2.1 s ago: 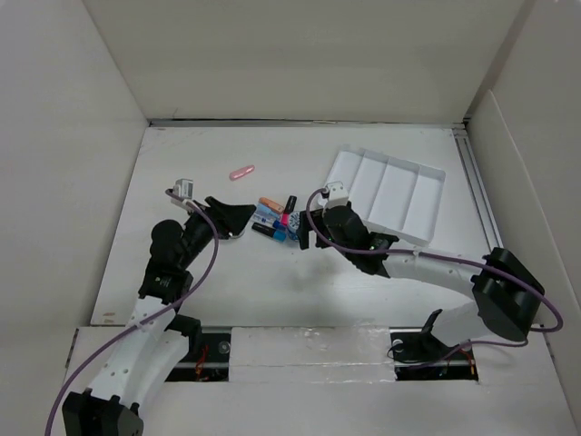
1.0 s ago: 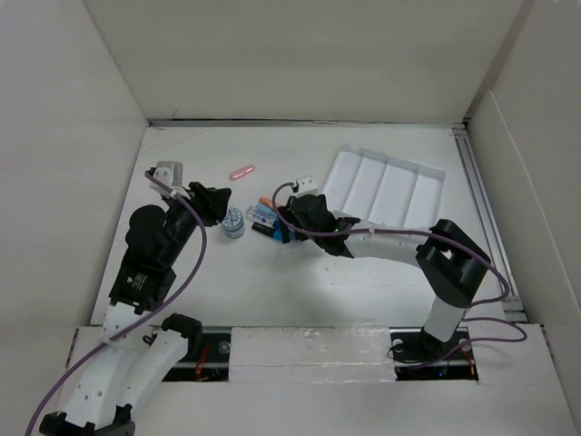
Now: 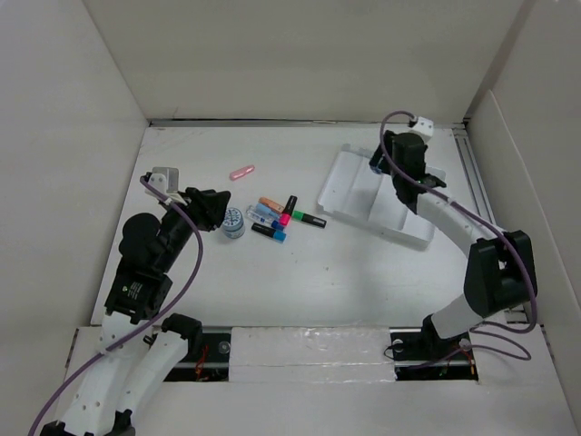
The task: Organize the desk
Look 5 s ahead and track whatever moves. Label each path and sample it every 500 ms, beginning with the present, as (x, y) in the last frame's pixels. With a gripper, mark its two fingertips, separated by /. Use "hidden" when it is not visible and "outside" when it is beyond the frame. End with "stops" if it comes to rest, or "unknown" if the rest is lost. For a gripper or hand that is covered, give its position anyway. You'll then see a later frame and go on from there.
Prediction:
blue jar with patterned lid: (381, 162) (399, 171) (397, 174) (397, 174) (397, 174) (397, 174) (397, 174) hidden (397, 174) (397, 174) hidden
blue jar with patterned lid: (232, 223) (232, 223) (232, 223) (232, 223) hidden hidden (231, 220) (349, 160) (393, 190) (392, 201) (392, 201)
robot's left gripper: (217, 189)/(230, 191) (218, 189)/(230, 191) (218, 189)/(230, 190) (188, 189)/(205, 186) (183, 191)/(202, 185) (183, 191)/(202, 185) (183, 190)/(202, 185) (214, 190)/(235, 189) (230, 194)/(251, 194) (237, 198)/(257, 198) (240, 204)/(261, 203)
robot's right gripper: (377, 152)/(397, 159) (395, 164)/(412, 174) (389, 148)/(404, 155) (248, 219)/(270, 208) (219, 231)/(241, 215) (223, 228)/(244, 214) (222, 220)/(239, 210) (352, 163)/(370, 169) (396, 182)/(412, 193) (389, 193)/(408, 205) (366, 169)/(384, 177)

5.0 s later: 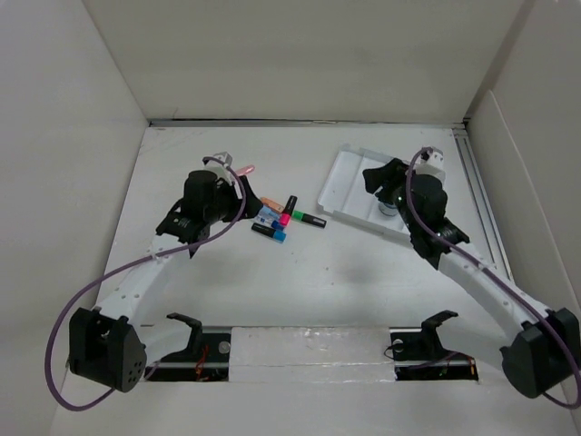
clear bottle with blue cap: (265, 219) (265, 219) (265, 219) (265, 219) (264, 219) (261, 218) (267, 204) (359, 189) (416, 195) hidden (425, 218)
robot's left gripper: (241, 205)/(261, 203) (229, 213)/(246, 207) (252, 223)/(269, 216) (247, 219)/(264, 212) (252, 218)/(264, 213) (254, 216)/(263, 213) (255, 192)/(264, 188) (355, 174)/(365, 174) (420, 184)/(429, 187) (424, 196)/(432, 200) (416, 192)/(437, 202)
robot's right gripper: (366, 170)/(380, 176) (347, 187)/(356, 188) (339, 193)/(351, 194) (332, 200)/(345, 200) (328, 204)/(341, 204) (326, 204)/(339, 204) (337, 196)/(350, 197) (439, 179)/(439, 179) (452, 178)/(452, 178) (439, 178)/(439, 178) (431, 177)/(432, 177)

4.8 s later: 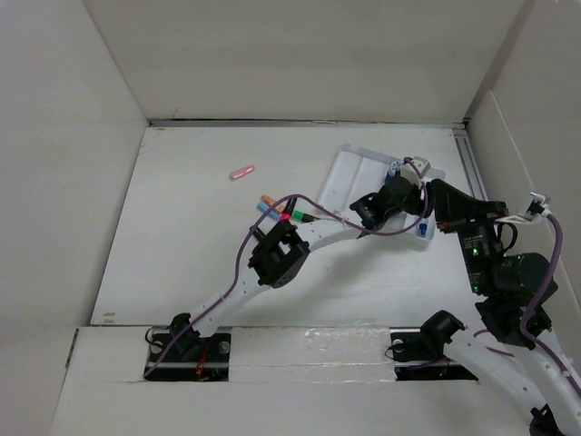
black highlighter with blue cap: (263, 239) hidden (263, 239) (263, 238) (263, 237) (264, 233) hidden (346, 170) (340, 178) stops
robot's left gripper: (418, 192)/(437, 201) (395, 184)/(406, 188) (270, 202)/(287, 192) (249, 244)/(268, 232) (257, 241)/(266, 236) (259, 233)/(266, 230) (322, 160)/(329, 159) (349, 164)/(355, 165) (333, 167)/(349, 170) (284, 185)/(300, 186) (277, 198)/(293, 199)
robot's right gripper: (433, 177)/(433, 177) (428, 177)/(428, 177) (337, 195)/(350, 195) (319, 210)/(336, 209) (316, 210)/(333, 209) (321, 206)/(338, 206) (365, 205)/(365, 205) (366, 205)/(373, 208) (363, 205)/(373, 209) (362, 208)/(363, 209) (353, 208)/(362, 210)

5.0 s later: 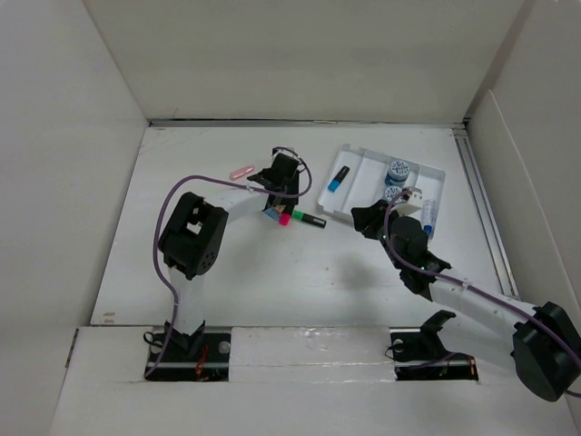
black highlighter with pink cap: (288, 211) (288, 211) (288, 210) (302, 170) (335, 174) (341, 191) stops
robot's left gripper: (277, 198)/(293, 199) (283, 201)/(296, 203) (289, 201)/(295, 202) (303, 161)/(310, 162) (338, 162)/(344, 163) (338, 170)/(352, 172) (299, 183)/(309, 182) (288, 219)/(300, 215) (297, 222)/(310, 218) (300, 211)/(313, 207) (295, 210)/(302, 209)
robot's right gripper: (353, 208)/(361, 210) (350, 208)/(359, 210) (349, 208)/(358, 210) (355, 208)/(355, 208) (374, 204)/(374, 204) (371, 206)/(371, 206) (370, 207)/(370, 207) (364, 210)/(364, 210) (360, 210)/(360, 210) stops

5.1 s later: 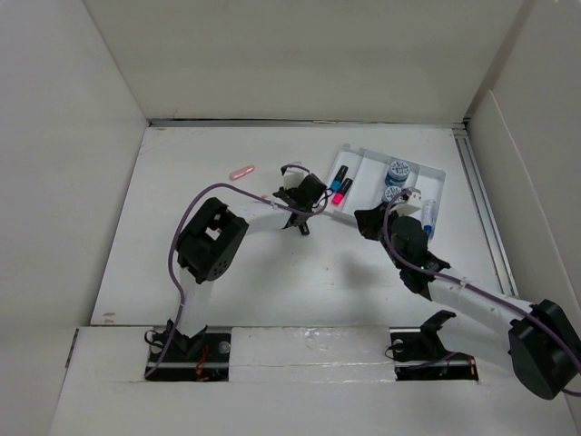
black highlighter with green cap: (300, 219) (301, 217) (327, 182) (339, 183) stops
small light blue cutter: hidden hidden (268, 213) (268, 213) (268, 213) (268, 213) (268, 213) (270, 211) (270, 210) (270, 207) (324, 187)
robot's left gripper: (294, 211)/(301, 210) (294, 214)/(300, 213) (319, 179)/(326, 178) (340, 171)/(346, 172) (332, 164)/(351, 168) (253, 185)/(260, 182) (254, 215)/(264, 210) (265, 212)/(275, 207) (266, 209)/(274, 205) (265, 208)/(271, 206) (320, 178)/(327, 177)
robot's right gripper: (356, 210)/(357, 211) (357, 210)/(358, 210) (360, 206)/(361, 207) (361, 205)/(362, 206) (361, 205)/(363, 206) (358, 207)/(361, 208) (355, 210)/(358, 211) (354, 210)/(357, 211) (353, 210)/(357, 211) (353, 210)/(357, 211) (369, 203)/(372, 204)

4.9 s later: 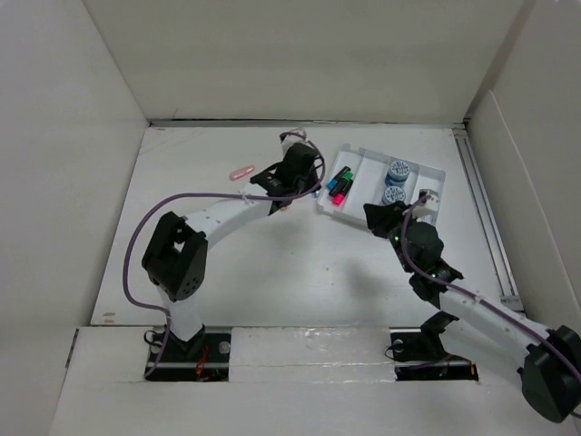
small light blue cutter: (312, 186) (401, 192) (404, 192) (404, 192) (404, 192) (404, 192) (404, 192) (404, 192) (405, 190) (409, 184) (387, 168)
robot's left gripper: (312, 182)/(318, 181) (365, 181)/(370, 181) (357, 188)/(362, 189) (357, 186)/(362, 187) (326, 212)/(331, 213) (320, 222)/(328, 224) stops
robot's right gripper: (366, 204)/(369, 204) (376, 207)/(379, 208) (387, 203)/(387, 203) (402, 200)/(402, 201) (407, 172)/(426, 188) (409, 185)/(430, 201) (402, 190)/(419, 204) (401, 189)/(415, 200) (403, 192)/(409, 197) (403, 191)/(405, 193) (376, 175)/(379, 176)

